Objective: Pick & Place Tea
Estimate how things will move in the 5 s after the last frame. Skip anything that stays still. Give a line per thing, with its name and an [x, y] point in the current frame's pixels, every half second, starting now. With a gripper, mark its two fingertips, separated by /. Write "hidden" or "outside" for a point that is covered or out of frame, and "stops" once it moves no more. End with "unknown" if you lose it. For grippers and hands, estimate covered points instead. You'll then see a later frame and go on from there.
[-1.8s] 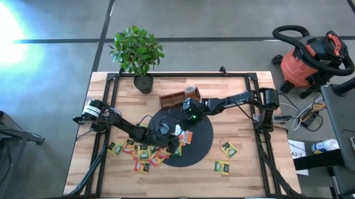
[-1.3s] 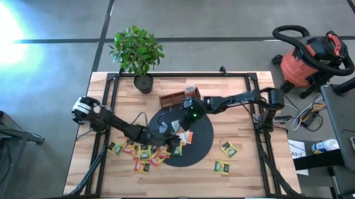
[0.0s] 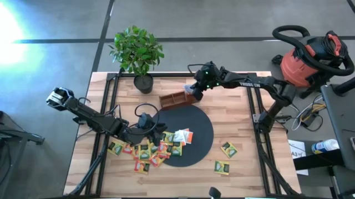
robot's left gripper: [165, 125]/[167, 127] [165, 125]/[166, 127] [165, 125]/[166, 127] [165, 125]/[166, 127] [164, 123]/[166, 125] [164, 117]/[166, 120] [164, 109]/[166, 111] stops
robot's right gripper: [190, 88]/[190, 88] [190, 88]/[190, 88] [192, 89]/[193, 89] [196, 88]/[197, 86] [193, 83]/[195, 80] [191, 84]/[192, 80] [190, 87]/[190, 83] [190, 89]/[191, 86] [193, 90]/[193, 89] [192, 89]/[192, 89] [191, 91]/[191, 91]

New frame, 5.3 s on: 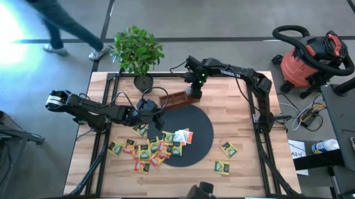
robot's right gripper: [192, 90]/[192, 90] [194, 90]/[194, 90] [193, 90]/[193, 90] [194, 90]/[194, 90] [193, 88]/[193, 85] [193, 80]/[194, 77] [197, 85]/[198, 85] [194, 88]/[195, 88] [197, 95]/[198, 94] [202, 95]/[203, 95] [208, 110]/[209, 109]

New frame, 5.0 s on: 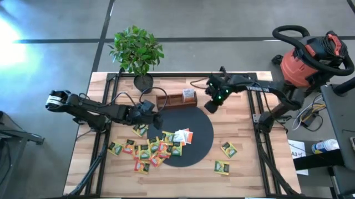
robot's left gripper: [158, 114]/[160, 115] [158, 116]/[160, 117] [159, 110]/[162, 111] [159, 108]/[161, 109] [160, 107]/[162, 108] [163, 111]/[165, 113] [164, 120]/[166, 122] [166, 124]/[168, 126] [167, 127]/[169, 129] stops
robot's right gripper: [208, 110]/[209, 109] [204, 105]/[205, 104] [203, 103]/[204, 103] [202, 94]/[204, 94] [200, 92]/[201, 92] [222, 114]/[223, 113] [229, 134]/[230, 130] [231, 142]/[229, 135] [229, 148]/[227, 141] [227, 147]/[227, 140] [216, 136]/[217, 134]

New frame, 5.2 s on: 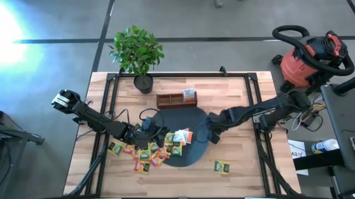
green and yellow tea packet: hidden hidden [185, 103] [175, 98] stops
robot's left gripper: [168, 128]/[169, 130] [168, 129]/[170, 131] [159, 118]/[161, 119] [147, 108]/[148, 109] [144, 107]/[146, 108] [144, 107]/[146, 108] [144, 107]/[146, 108] [144, 107]/[146, 108] [145, 108]/[146, 109] [142, 125]/[144, 126] [131, 126]/[133, 127]
robot's right gripper: [214, 129]/[214, 129] [216, 120]/[216, 120] [186, 99]/[186, 99] [176, 95]/[176, 95] [176, 91]/[176, 91] [178, 92]/[178, 92] [178, 93]/[178, 93] [177, 94]/[178, 92] [179, 90]/[180, 85] [184, 113]/[184, 108] [167, 129]/[168, 125]

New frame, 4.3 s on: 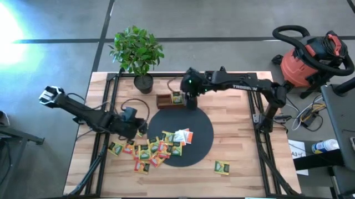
green and yellow tea packet: [140, 129] [140, 129] [140, 129] [144, 131] [144, 132] [144, 132] [145, 132] [147, 132] [148, 132] [151, 126] [159, 107]
robot's left gripper: [144, 120]/[146, 121] [135, 124]/[138, 124] [132, 126]/[135, 126] [138, 127]/[140, 127] [138, 124]/[140, 124] [138, 126]/[140, 126] [139, 127]/[141, 127] [140, 130]/[142, 130] [143, 130]/[144, 129] [145, 122]/[145, 122] [164, 105]/[164, 105]
robot's right gripper: [184, 99]/[185, 94] [174, 126]/[175, 122] [157, 134]/[158, 131] [152, 134]/[153, 130] [149, 133]/[150, 130] [146, 131]/[146, 128] [148, 133]/[149, 129] [149, 134]/[150, 130] [149, 133]/[150, 130] [155, 118]/[156, 114] [190, 93]/[193, 89]

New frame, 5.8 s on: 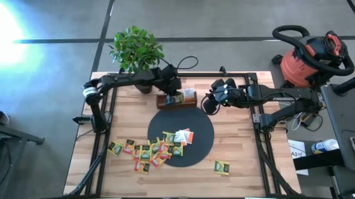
green and yellow tea packet: [222, 167] [222, 167] [222, 167] [222, 167] [222, 167] [222, 167] [222, 167] [221, 167] [217, 165] [213, 164] [208, 162]
robot's left gripper: [177, 95]/[177, 95] [178, 97]/[178, 97] [176, 98]/[176, 98] [174, 94]/[174, 97] [177, 98]/[178, 102] [181, 127]/[181, 131] [187, 140]/[188, 144] [194, 154]/[194, 158] [204, 161]/[203, 165] stops
robot's right gripper: [207, 94]/[209, 91] [207, 94]/[209, 91] [207, 93]/[210, 90] [207, 93]/[210, 90] [211, 112]/[213, 109] [227, 154]/[230, 152] [231, 171]/[234, 170] [224, 174]/[227, 173] [216, 166]/[219, 166] [214, 164]/[217, 164] [210, 166]/[213, 165]

